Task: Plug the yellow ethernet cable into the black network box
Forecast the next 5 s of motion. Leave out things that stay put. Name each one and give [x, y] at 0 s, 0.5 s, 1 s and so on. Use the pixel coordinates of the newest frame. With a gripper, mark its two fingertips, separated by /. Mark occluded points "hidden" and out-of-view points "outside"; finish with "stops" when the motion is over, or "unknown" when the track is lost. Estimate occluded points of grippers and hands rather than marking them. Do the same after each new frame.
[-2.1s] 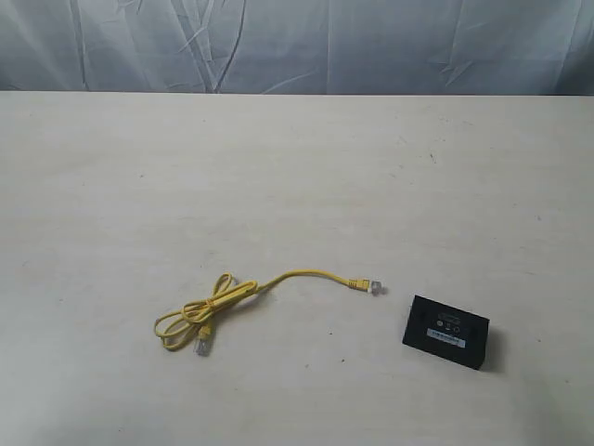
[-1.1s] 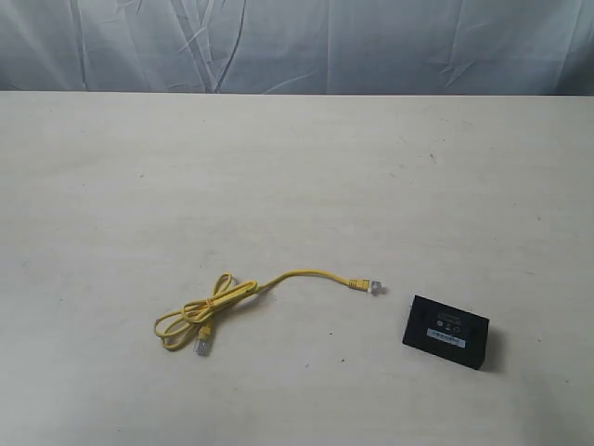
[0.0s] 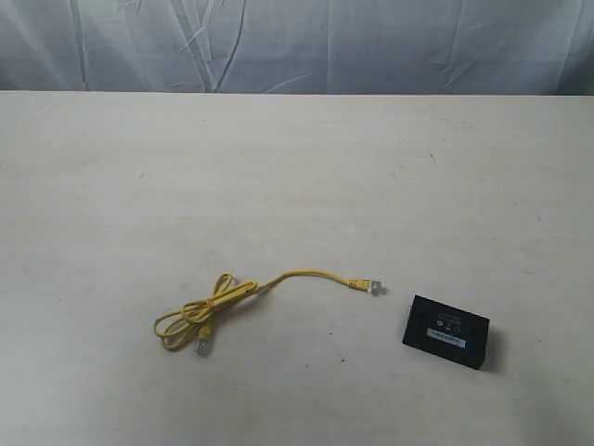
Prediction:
yellow ethernet cable: [236, 303] [236, 303] [236, 303] [236, 303] [236, 303] [236, 303] [236, 303] [234, 303] [228, 302] stops
robot's left gripper: outside [195, 204]/[195, 204] [301, 250]/[301, 250] [320, 259]/[315, 281] [324, 266]/[320, 288] [326, 263]/[323, 282] [325, 266]/[322, 286] [322, 275]/[320, 288] [308, 270]/[308, 273] stops

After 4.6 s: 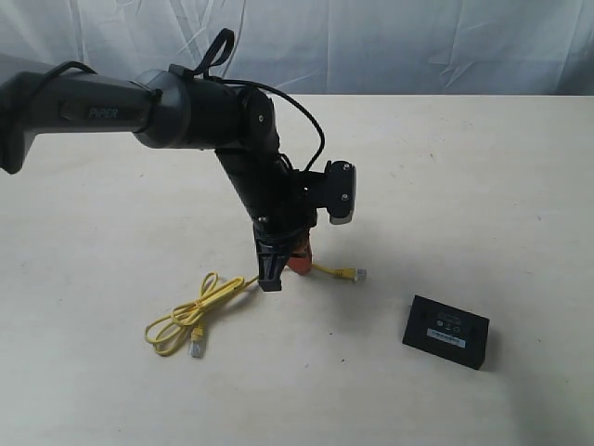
black network box: [445, 332] [445, 332] [445, 332] [445, 332] [444, 329] [434, 310] [435, 302] stops
robot's right gripper: outside outside outside [504, 370]/[504, 370] [477, 380]/[477, 380] [468, 329]/[468, 329] [460, 281]/[460, 281] [467, 300]/[467, 300] [472, 292]/[472, 292] [471, 293]/[472, 293] [466, 290]/[466, 290]

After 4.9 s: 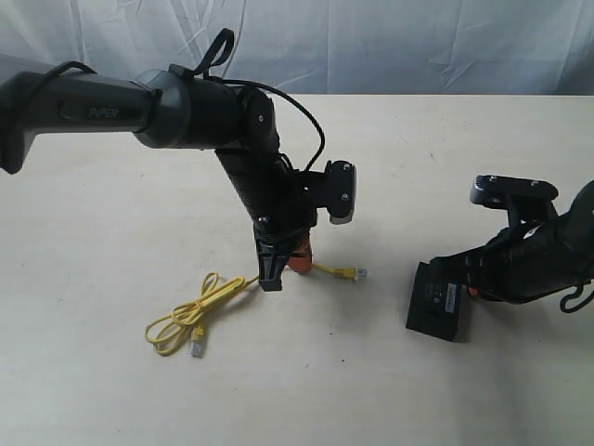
yellow ethernet cable: [224, 302] [224, 302] [224, 302] [224, 302] [224, 302] [224, 302] [224, 302] [224, 302] [226, 307] [252, 337] [260, 336]
robot's left gripper: [308, 269]/[308, 272] [308, 269]/[308, 272] [308, 269]/[308, 272] [308, 269]/[308, 272] [308, 269]/[308, 272] [308, 269]/[308, 272] [308, 269]/[308, 272] [308, 269]/[308, 272] [312, 278]/[312, 281] [345, 304]/[345, 307] [342, 299]/[342, 302]
robot's right gripper: [469, 290]/[470, 290] [462, 284]/[462, 284] [461, 280]/[461, 280] [461, 279]/[461, 279] [450, 281]/[450, 281] [477, 259]/[478, 259] [466, 264]/[466, 264] [455, 285]/[455, 285] stops

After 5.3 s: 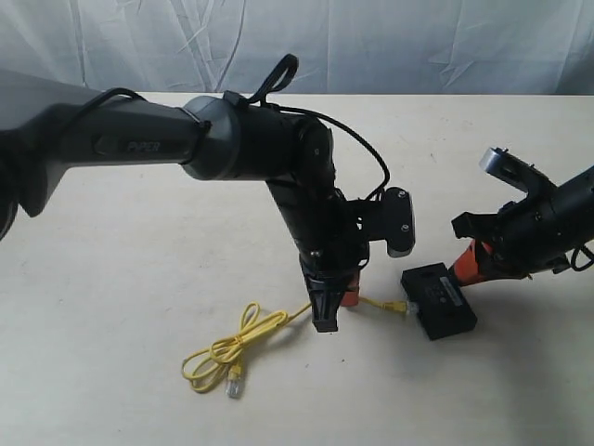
robot's right gripper: [448, 279]/[448, 279] [470, 287]/[470, 287] [456, 296]/[456, 296] [454, 294]/[454, 295] [453, 293]/[454, 293] [453, 293]/[453, 293] [453, 293]/[453, 293] [453, 291]/[453, 291] [456, 294]/[456, 294] [454, 295]/[454, 295] [452, 300]/[452, 300]

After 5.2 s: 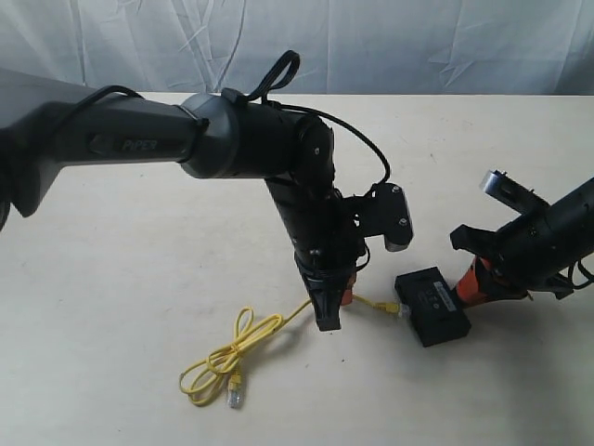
robot's left gripper: [348, 305]/[348, 308] [348, 305]/[349, 308] [345, 304]/[346, 307] [339, 310]/[340, 313] [343, 302]/[343, 305] [347, 302]/[347, 305] [347, 305]/[347, 308] [354, 307]/[354, 310] [333, 294]/[333, 297] [337, 284]/[340, 311] [357, 298]/[360, 325]
robot's right gripper: [450, 302]/[450, 302] [449, 313]/[449, 313] [452, 306]/[452, 306] [451, 302]/[451, 302] [451, 302]/[451, 302] [451, 301]/[452, 301] [451, 301]/[452, 301] [452, 301]/[452, 301] [457, 283]/[457, 283] stops

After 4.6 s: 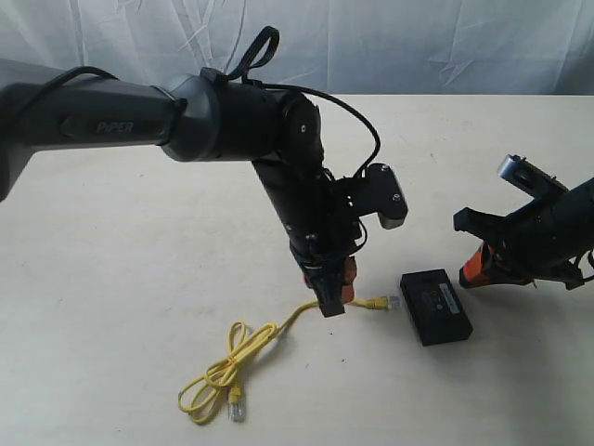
yellow ethernet cable: [255, 351] [255, 352] [252, 355] [247, 360] [250, 361] [259, 358] [259, 360] stops
black network box: [436, 308] [436, 308] [436, 308] [436, 308] [436, 308] [435, 307] [430, 306] [425, 304] stops
robot's left gripper: [344, 282]/[347, 309] [358, 298]/[361, 325] [356, 313]/[356, 317] [346, 306]/[346, 309] [351, 308]/[352, 311] [356, 305]/[357, 308] [358, 303]/[359, 306] [359, 308]/[360, 311] [355, 310]/[355, 313] [356, 306]/[356, 309] [359, 316]/[359, 319]
robot's right gripper: [458, 281]/[458, 281] [460, 279]/[460, 279] [460, 279]/[460, 279] [460, 280]/[460, 280] [458, 287]/[458, 287] [458, 287]/[458, 287] [456, 288]/[456, 288] [439, 296]/[439, 296] stops

